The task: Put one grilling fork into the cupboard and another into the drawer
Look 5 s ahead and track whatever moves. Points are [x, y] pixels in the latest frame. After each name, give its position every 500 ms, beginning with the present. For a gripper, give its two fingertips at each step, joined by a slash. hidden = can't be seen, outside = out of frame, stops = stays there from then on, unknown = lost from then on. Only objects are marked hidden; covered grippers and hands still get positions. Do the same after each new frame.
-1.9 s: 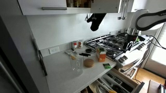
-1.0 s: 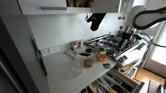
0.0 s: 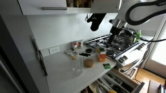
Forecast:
gripper: [109, 44]/[107, 47] [104, 49]/[102, 52] [97, 51]/[95, 54] [94, 50]/[92, 53] [91, 51]/[90, 55] [91, 51]/[90, 55] [91, 52]/[90, 56] [91, 51]/[89, 55] [90, 52]/[89, 55] stops

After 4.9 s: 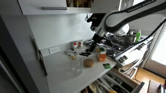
black-handled grilling fork: [79, 53] [79, 52] [79, 52] [81, 47] [82, 41] [84, 33] [85, 25] [86, 20] [88, 13] [89, 5] hidden
gripper: [89, 52]/[88, 55] [89, 53]/[88, 55] [88, 54]/[88, 54] [88, 52]/[88, 53] [92, 45]/[91, 45] [91, 45]/[91, 46] [91, 31]/[90, 31] [93, 25]/[92, 25] [94, 19]/[93, 19] [95, 9]/[93, 9] [92, 7]/[91, 7]

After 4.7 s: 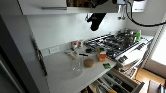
black-handled grilling fork: [89, 2] hidden hidden hidden hidden hidden hidden hidden hidden hidden [73, 3]
gripper: [93, 7]/[92, 7] [92, 7]/[91, 7] [91, 3]/[90, 3] [86, 2]/[85, 2] [83, 2]/[81, 2] [79, 3]/[77, 2] [79, 2]/[77, 2] [77, 3]/[76, 2] [76, 3]/[74, 3] [74, 6]/[73, 5] [73, 6]/[72, 6]

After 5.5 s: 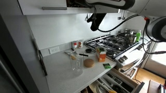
gripper: [72, 6]/[71, 6] [75, 6]/[68, 4] [78, 1]/outside outside outside outside [75, 8]/[65, 6] [78, 25]/[71, 26] [80, 28]/[74, 30] [82, 41]/[79, 45] [81, 48]/[78, 53]

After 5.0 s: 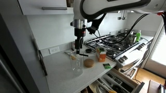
black-handled grilling fork: [77, 54] [77, 54] [77, 54] [77, 54] [77, 53] [77, 53] [77, 51] [77, 53] [77, 55] [77, 64] [85, 86]
gripper: [81, 48]/[78, 53] [81, 49]/[78, 54] [80, 51]/[79, 54] [80, 51]/[79, 54] [80, 52]/[79, 54] [79, 54]/[79, 55] [79, 51]/[79, 52] [81, 56]/[82, 57] [81, 55]/[81, 56] [81, 61]/[81, 62] [91, 85]/[92, 86]

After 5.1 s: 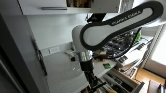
black-handled grilling fork: [88, 92] [91, 92] [93, 92] hidden hidden hidden hidden hidden hidden hidden hidden
gripper: [94, 89]/[95, 90] [93, 90]/[95, 91] outside outside outside outside outside outside outside outside outside

